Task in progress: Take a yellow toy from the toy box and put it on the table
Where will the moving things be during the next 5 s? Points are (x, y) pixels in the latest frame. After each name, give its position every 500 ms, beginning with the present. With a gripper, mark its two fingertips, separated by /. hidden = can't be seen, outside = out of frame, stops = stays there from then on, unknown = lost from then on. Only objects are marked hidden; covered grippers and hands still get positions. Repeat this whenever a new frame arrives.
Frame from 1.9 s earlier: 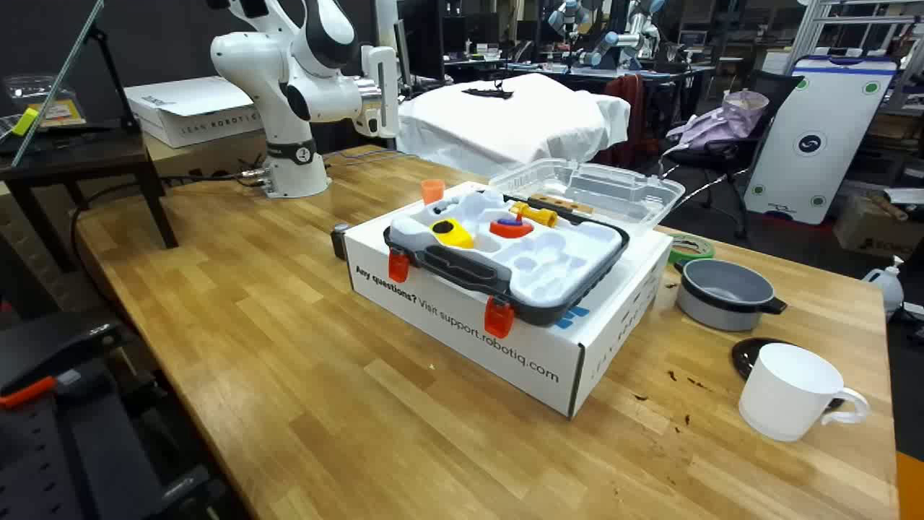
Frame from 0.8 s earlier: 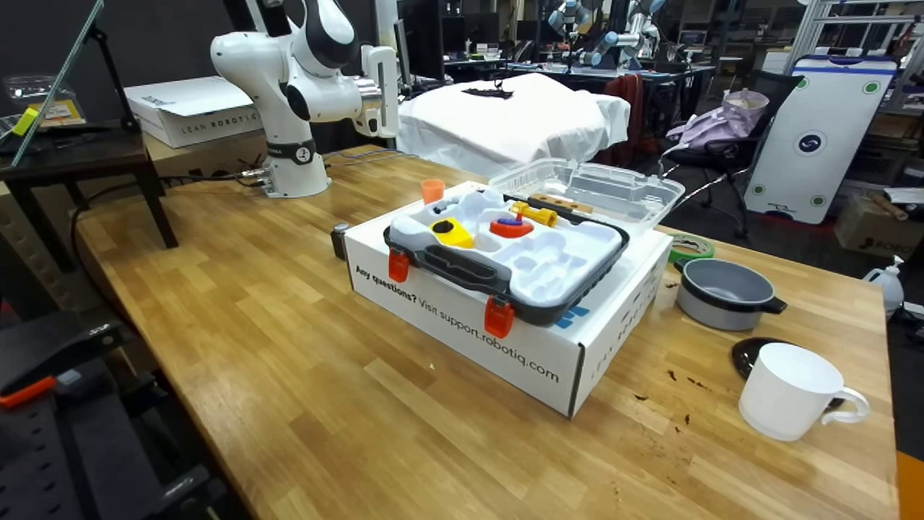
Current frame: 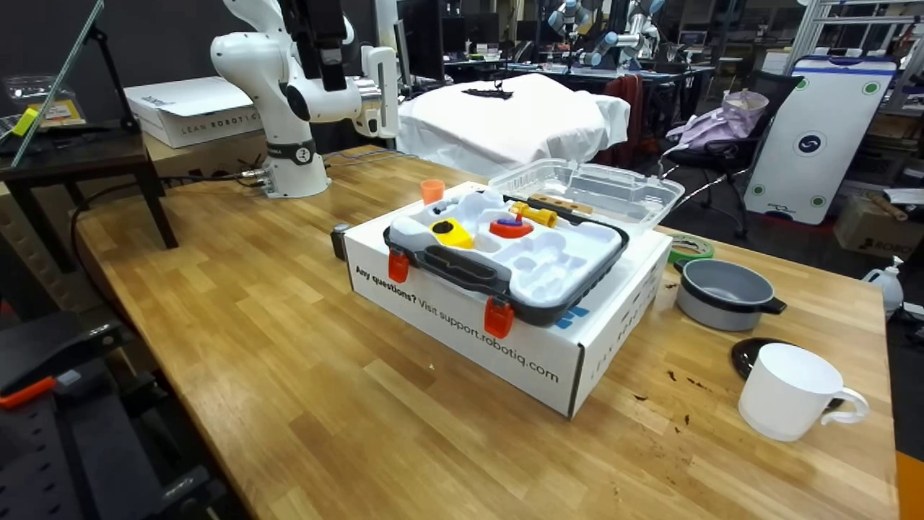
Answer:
gripper: (337, 87)/(316, 76) (342, 89)/(321, 78) (369, 118)/(350, 104) (405, 144)/(386, 127) (404, 144)/(386, 127) (421, 179)/(403, 157) (426, 183)/(407, 162) (426, 182)/(408, 160) (452, 212)/(435, 186) (469, 224)/(452, 198) (471, 228)/(455, 201)

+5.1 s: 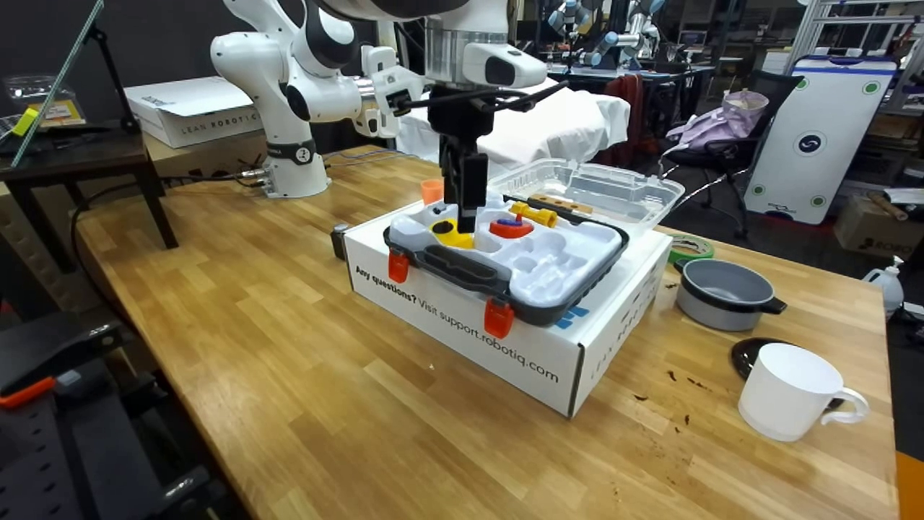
yellow toy tape measure: (452, 235) (452, 235) (452, 235) (452, 235) (452, 235) (453, 232) (449, 213) (446, 194) (421, 179) (375, 168) (358, 185)
gripper: (467, 231)/(451, 204) (456, 238)/(441, 211) (455, 239)/(440, 212) (452, 240)/(440, 217) (443, 236)/(439, 227) (440, 234)/(439, 231) (441, 225)/(439, 222) (447, 190)/(445, 187) (404, 165)/(402, 163) (369, 161)/(366, 159) (354, 179)/(350, 177)

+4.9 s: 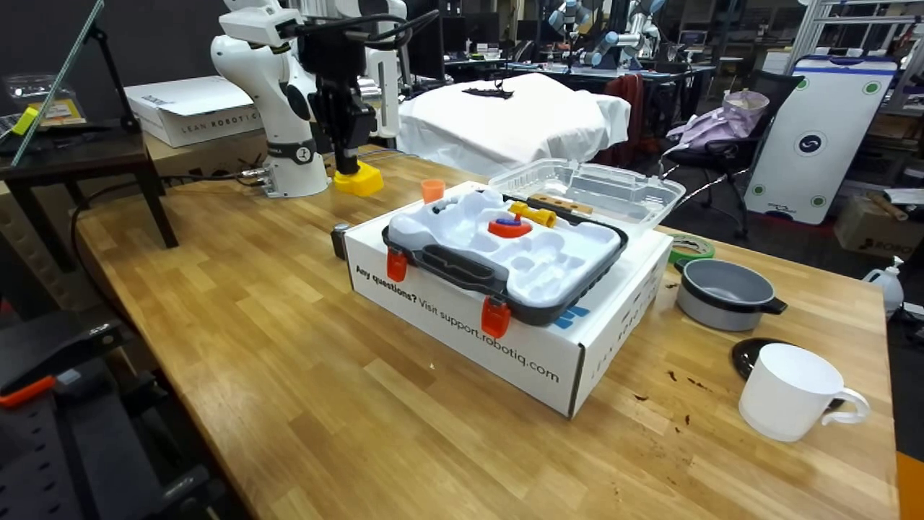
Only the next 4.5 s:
yellow toy tape measure: (358, 179) (355, 201) (312, 224) (323, 240) (325, 265) (320, 291) (318, 301) stops
gripper: (350, 171)/(347, 169) (349, 192)/(345, 191) (306, 216)/(302, 214) (320, 230)/(316, 228) (318, 255)/(315, 252) (317, 289)/(315, 286) (310, 294)/(309, 291) (311, 283)/(306, 267) (306, 280)/(300, 260) unknown

